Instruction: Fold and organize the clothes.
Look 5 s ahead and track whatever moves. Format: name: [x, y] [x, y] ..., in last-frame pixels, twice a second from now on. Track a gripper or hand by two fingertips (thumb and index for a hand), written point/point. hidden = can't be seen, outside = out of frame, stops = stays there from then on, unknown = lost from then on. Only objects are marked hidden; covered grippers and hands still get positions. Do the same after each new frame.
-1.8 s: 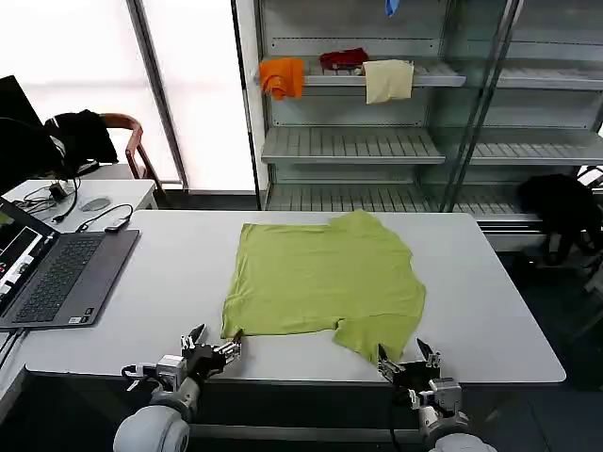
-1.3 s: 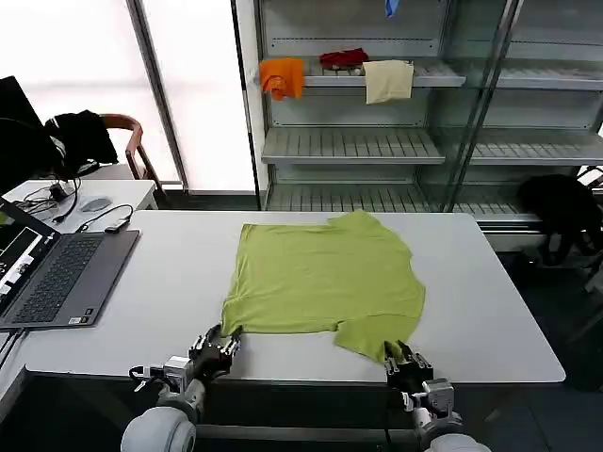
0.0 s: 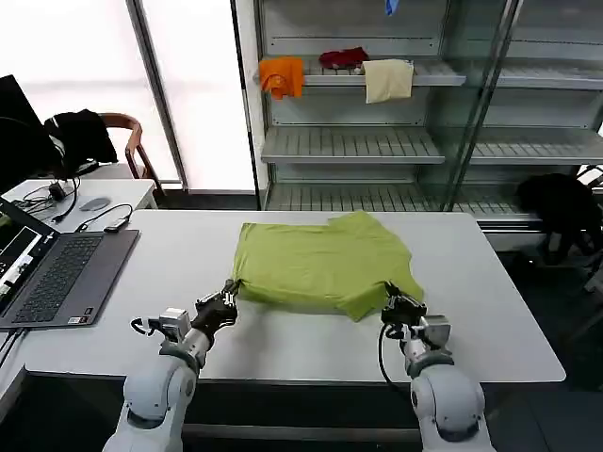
green t-shirt: [327, 265] [325, 261] [324, 260] [324, 259] [324, 259] [324, 259] [325, 260] [328, 261] [322, 269] [311, 285] [302, 298]
robot's left gripper: [238, 278]/[238, 278] [237, 272]/[238, 272] [238, 272]/[241, 272] [220, 265]/[248, 266] [217, 274]/[246, 276] [218, 281]/[246, 283] [234, 285]/[235, 285] [239, 289]/[239, 289] [229, 294]/[229, 294] [213, 314]/[213, 314] [191, 334]/[191, 334]
robot's right gripper: [385, 275]/[385, 275] [379, 256]/[379, 256] [377, 250]/[377, 250] [365, 247]/[394, 244] [381, 255]/[411, 252] [404, 280]/[422, 279] [409, 287]/[409, 287] [411, 289]/[411, 289] [402, 295]/[402, 295] [397, 315]/[397, 315] [393, 337]/[393, 337]

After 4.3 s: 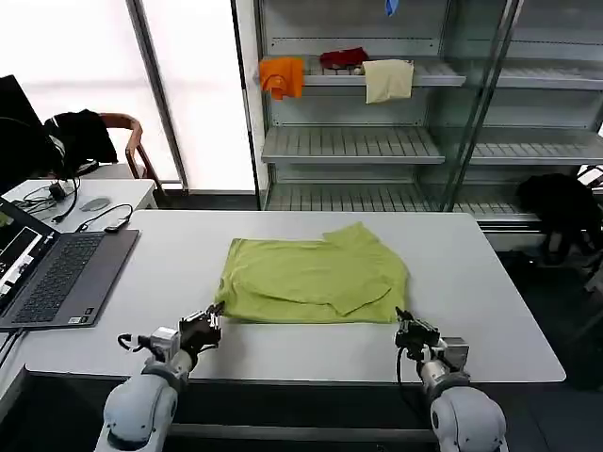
green t-shirt: [316, 278] [303, 297] [300, 301] [296, 306] [292, 310] stops
robot's left gripper: [220, 303]/[220, 303] [198, 328]/[198, 328] [185, 340]/[185, 340] [165, 340]/[199, 342] [163, 309]/[197, 311] [186, 269]/[216, 271] [197, 257]/[224, 259] [196, 260]/[222, 262] [210, 264]/[210, 264] [216, 265]/[216, 265] [213, 255]/[214, 255]
robot's right gripper: [398, 305]/[398, 305] [395, 330]/[395, 330] [390, 344]/[390, 344] [376, 344]/[409, 341] [380, 301]/[414, 298] [350, 257]/[379, 255] [341, 242]/[367, 242] [344, 242]/[369, 240] [353, 246]/[353, 246] [349, 248]/[349, 248] [345, 239]/[345, 239]

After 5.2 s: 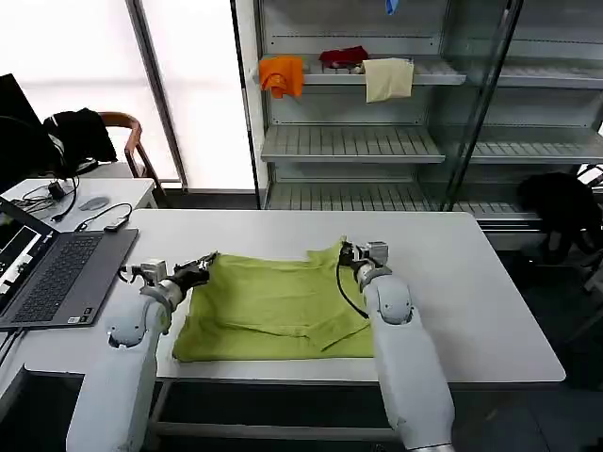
green t-shirt: [288, 307] [287, 312] [287, 322] [288, 324] [288, 327] [289, 328] [289, 328] [290, 328] [293, 327] [283, 324] [252, 317]
robot's left gripper: [213, 253]/[213, 253] [209, 263]/[209, 263] [204, 281]/[204, 281] [203, 296]/[203, 297] [191, 299]/[218, 304] [185, 297]/[213, 300] [177, 311]/[208, 311] [184, 318]/[199, 317] [199, 319]/[199, 319] [194, 312]/[194, 312] [143, 287]/[143, 287]
robot's right gripper: [342, 238]/[342, 238] [344, 248]/[344, 248] [359, 274]/[359, 274] [367, 289]/[367, 289] [358, 305]/[388, 301] [372, 303]/[404, 298] [384, 268]/[418, 267] [385, 258]/[419, 258] [390, 258]/[424, 259] [397, 257]/[431, 260] [398, 260]/[431, 262]

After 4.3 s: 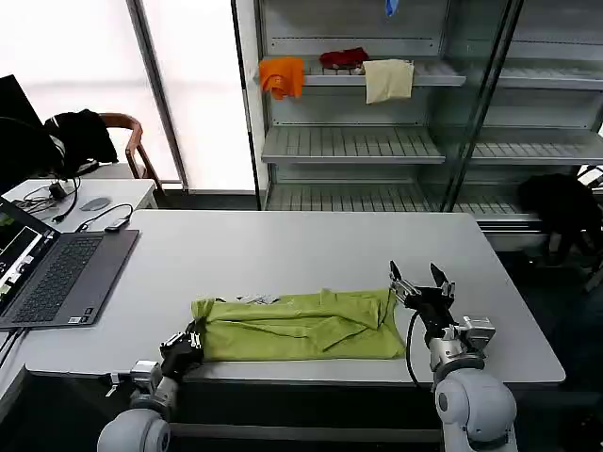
green t-shirt: [295, 327] [264, 320] [233, 313] [227, 310] [243, 312] [252, 314] stops
robot's left gripper: [200, 317]/[201, 317] [171, 300]/[171, 300] [120, 264]/[120, 264] [179, 256]/[179, 257] [247, 273]/[247, 273] [280, 287]/[281, 287] [275, 292]/[305, 308] [290, 301]/[319, 317] [300, 310]/[329, 325] [278, 291]/[310, 302] [197, 281]/[228, 285]
robot's right gripper: [394, 257]/[429, 259] [398, 258]/[432, 261] [396, 262]/[429, 265] [399, 267]/[432, 271] [401, 271]/[435, 274] [403, 274]/[436, 277] [401, 275]/[434, 279] [400, 278]/[433, 282] [401, 279]/[434, 282] [403, 280]/[436, 283] [396, 278]/[429, 281]

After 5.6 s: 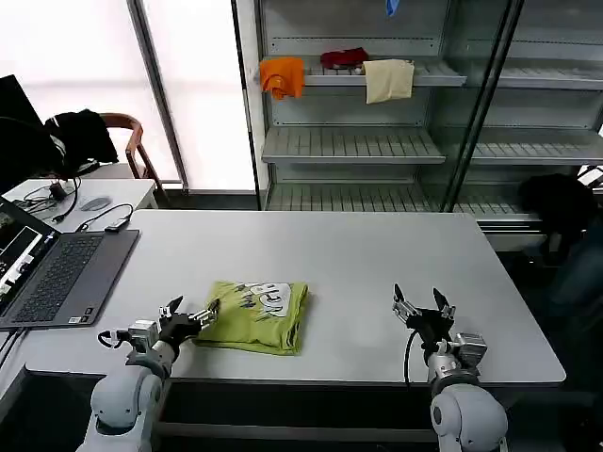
green t-shirt: [252, 316] [252, 316] [253, 316] [254, 316] [227, 307] [166, 284] [141, 274] [204, 287] [262, 294] [290, 293] [296, 296]
robot's left gripper: [185, 295]/[215, 296] [188, 301]/[218, 303] [210, 307]/[218, 308] [218, 311]/[218, 311] [200, 295]/[200, 295] [120, 258]/[120, 258] [122, 237]/[123, 237] [238, 282]/[238, 282] [299, 279]/[300, 280] [319, 265]/[347, 282] [293, 246]/[324, 262]
robot's right gripper: [398, 280]/[431, 283] [397, 280]/[430, 283] [396, 280]/[429, 283] [396, 280]/[429, 283] [397, 279]/[429, 283] [395, 282]/[426, 286] [405, 291]/[436, 295] [416, 296]/[448, 301] [414, 294]/[447, 299] [402, 289]/[434, 293] [361, 286]/[390, 288]

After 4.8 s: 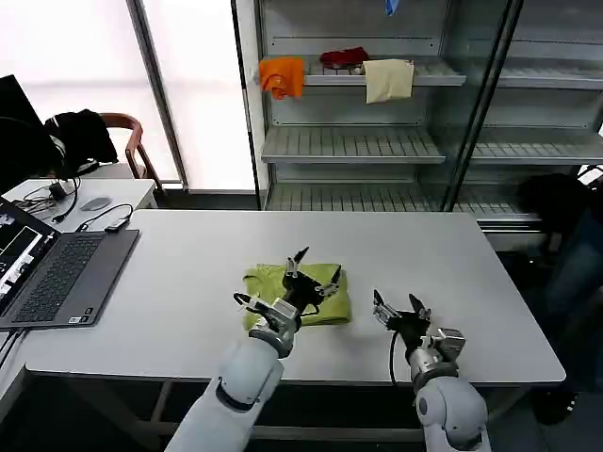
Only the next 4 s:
green t-shirt: [296, 296] [296, 296] [296, 296] [309, 298] [313, 299] stops
human hand: outside [545, 117]/[550, 135] outside [553, 198]/[561, 206] [559, 169]/[565, 177] [564, 140]/[569, 148] outside outside outside
robot's left gripper: [314, 251]/[344, 268] [250, 249]/[282, 260] [214, 262]/[247, 269] [206, 269]/[238, 275] [202, 265]/[234, 270] [190, 267]/[222, 269] [193, 271]/[225, 272] [200, 275]/[231, 276] [208, 277]/[239, 279]
robot's right gripper: [381, 286]/[412, 289] [340, 282]/[361, 285] [338, 282]/[338, 282] [347, 286]/[347, 286] [349, 287]/[375, 292] [389, 281]/[422, 279] [429, 290]/[464, 285] [426, 293]/[461, 288] [413, 295]/[447, 290]

